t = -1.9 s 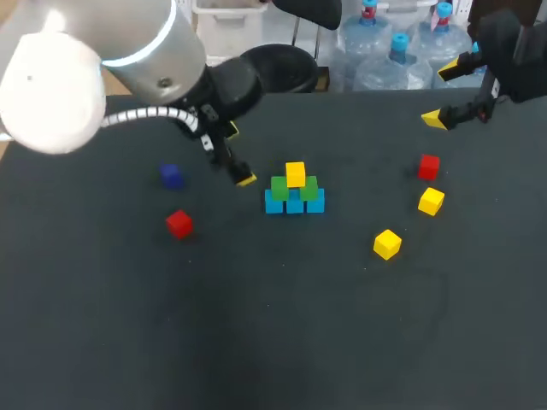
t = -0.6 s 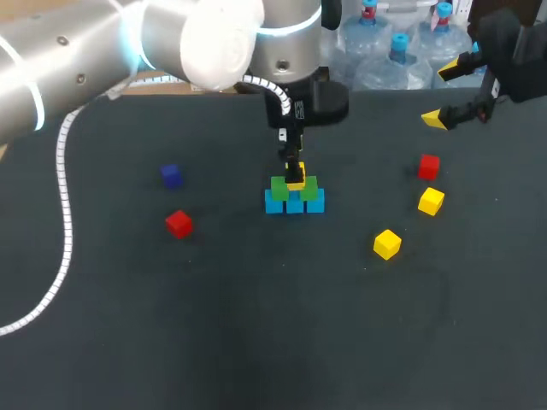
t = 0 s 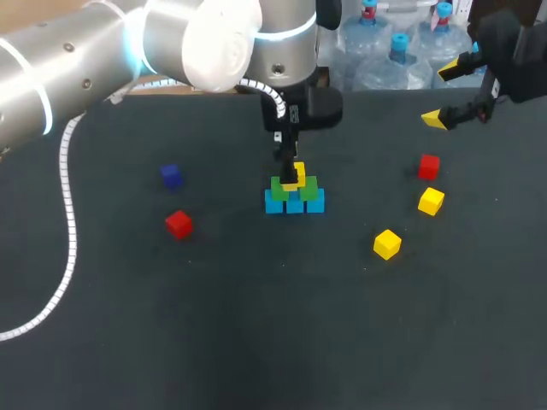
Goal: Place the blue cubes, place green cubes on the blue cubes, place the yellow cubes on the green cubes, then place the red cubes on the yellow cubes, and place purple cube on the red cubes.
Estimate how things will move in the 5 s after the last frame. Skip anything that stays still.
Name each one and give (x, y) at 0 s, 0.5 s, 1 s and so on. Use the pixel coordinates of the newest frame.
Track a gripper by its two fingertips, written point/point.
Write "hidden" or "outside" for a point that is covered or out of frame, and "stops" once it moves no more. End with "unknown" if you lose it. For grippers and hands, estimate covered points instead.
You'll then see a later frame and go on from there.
robot's left gripper: (291, 156)/(290, 188) (293, 163)/(292, 186) (294, 167)/(293, 188) (293, 172)/(292, 184) (292, 171)/(291, 184) (292, 170)/(292, 185) (293, 171)/(293, 183) (294, 164)/(294, 188) (287, 157)/(288, 190) (295, 159)/(294, 192) (294, 169)/(294, 185)

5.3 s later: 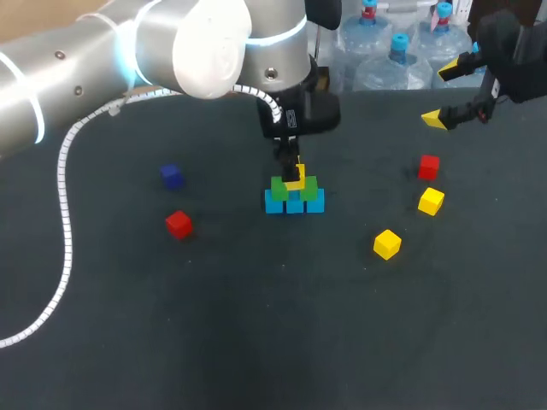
yellow cube: (431, 202) (431, 202) (431, 202) (431, 202) (431, 202) (431, 202) (431, 202) (431, 202) (431, 202) (431, 202) (421, 191)
robot's left gripper: (295, 171)/(294, 187) (295, 163)/(294, 191) (273, 136)/(282, 166) (227, 141)/(249, 172) (196, 139)/(228, 172) (160, 106)/(199, 141) stops
robot's right gripper: (427, 118)/(442, 77) (427, 118)/(442, 77) (427, 118)/(442, 77) (424, 127)/(437, 85) (425, 149)/(428, 106) (428, 177)/(422, 132) (443, 186)/(433, 139) (480, 201)/(449, 157) (455, 209)/(415, 175) (441, 204)/(419, 189) (434, 203)/(422, 192)

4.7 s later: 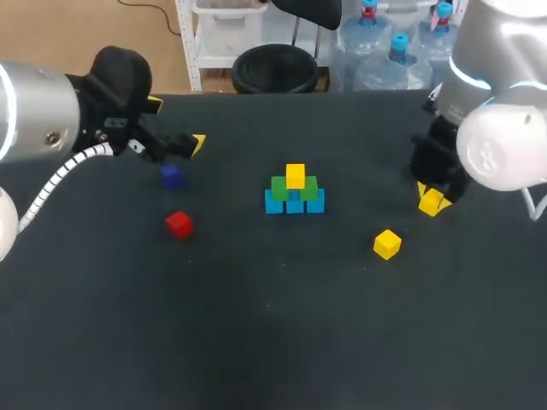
yellow cube: (432, 202) (414, 184) (391, 159) (368, 155) (347, 158) (331, 163) (324, 169) (320, 171) (317, 172) stops
robot's right gripper: (440, 205)/(424, 195) (420, 187)/(410, 176) (395, 163)/(393, 150) (372, 160)/(369, 146) (351, 162)/(348, 150) (332, 168)/(329, 157) (326, 173)/(323, 162) (323, 175)/(320, 164) (319, 175)/(317, 164) stops

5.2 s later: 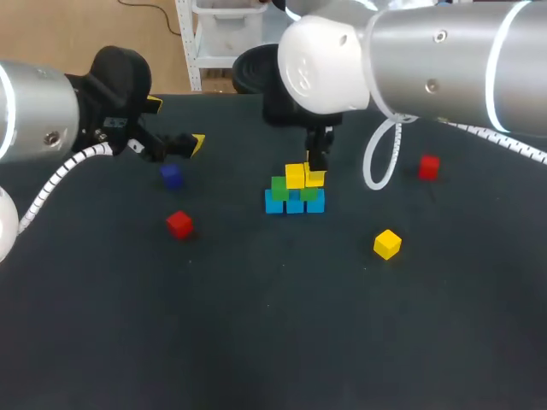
robot's right gripper: (316, 178)/(314, 167) (316, 179)/(314, 168) (316, 179)/(313, 168) (316, 186)/(312, 158) (321, 182)/(317, 156) (320, 176)/(318, 165) (321, 179)/(320, 169) (322, 186)/(320, 169) (322, 186)/(318, 163) (323, 187)/(315, 157) (318, 185)/(313, 166)

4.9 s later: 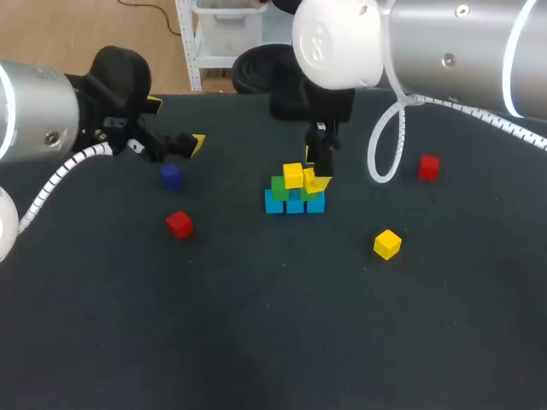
robot's right gripper: (319, 187)/(313, 163) (317, 184)/(314, 172) (316, 182)/(314, 171) (315, 180)/(313, 170) (316, 176)/(313, 166) (315, 179)/(313, 168) (316, 189)/(310, 159) (327, 160)/(325, 132) (365, 133)/(369, 103) (402, 165)/(398, 127) (416, 227)/(400, 184)

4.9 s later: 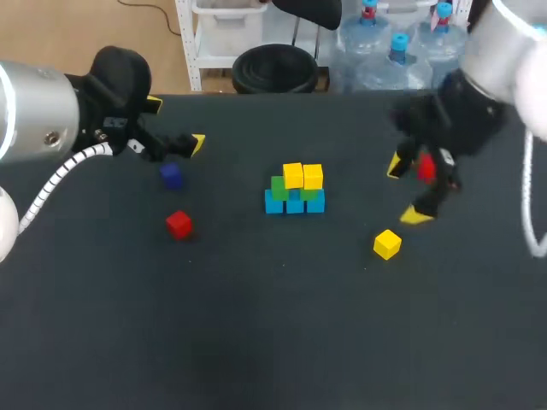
robot's right gripper: (406, 219)/(394, 177) (420, 230)/(396, 182) (414, 233)/(388, 199) (411, 243)/(380, 206) (398, 250)/(380, 226) (396, 252)/(382, 235) (383, 238)/(383, 237) (391, 243)/(385, 236) (394, 244)/(382, 228) (405, 256)/(377, 218) (406, 261)/(379, 224)

